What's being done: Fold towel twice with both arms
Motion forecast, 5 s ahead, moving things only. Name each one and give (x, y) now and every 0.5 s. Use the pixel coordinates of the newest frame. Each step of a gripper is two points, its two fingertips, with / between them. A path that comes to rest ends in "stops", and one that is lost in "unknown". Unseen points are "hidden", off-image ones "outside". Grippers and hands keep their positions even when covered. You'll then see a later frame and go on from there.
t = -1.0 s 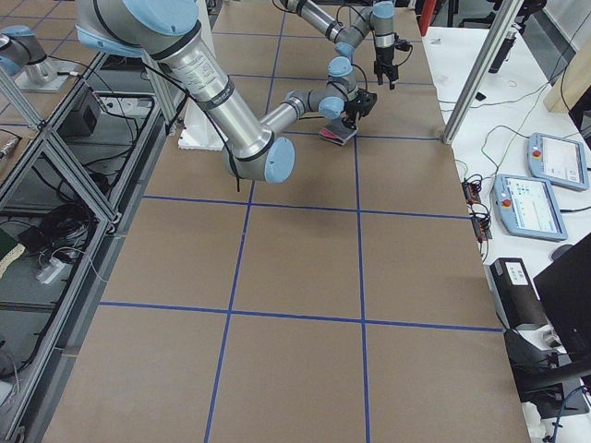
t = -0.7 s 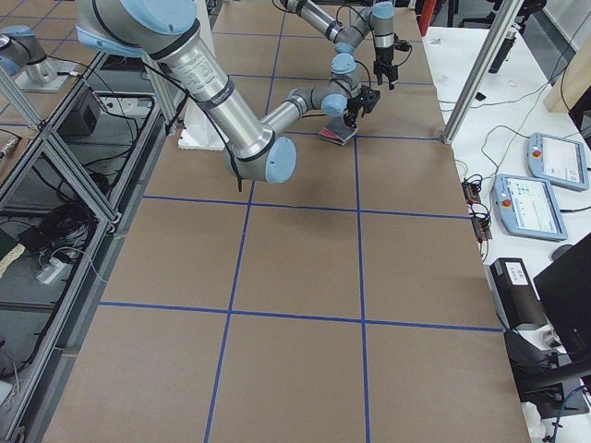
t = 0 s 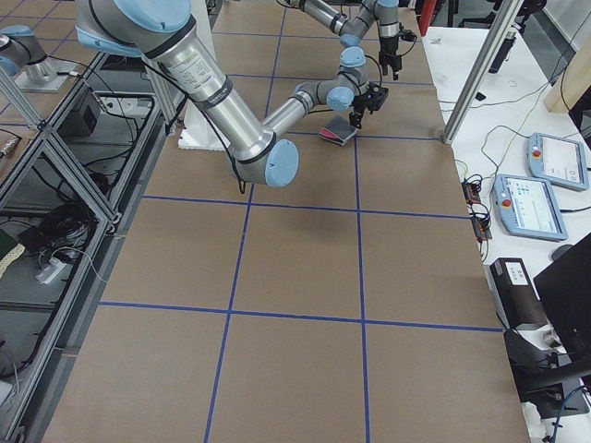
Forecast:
robot's left gripper: (384, 76)/(393, 80) (397, 43)/(403, 49) (391, 11)/(391, 19) outside outside outside outside outside outside stops
robot's right gripper: (370, 111)/(360, 127) (379, 146)/(375, 162) (382, 199)/(382, 221) (375, 237)/(373, 263) (351, 269)/(348, 296) (332, 274)/(327, 305) (327, 276)/(321, 307) (316, 268)/(309, 299) (314, 266)/(308, 298) (319, 260)/(314, 291) (320, 256)/(317, 286)

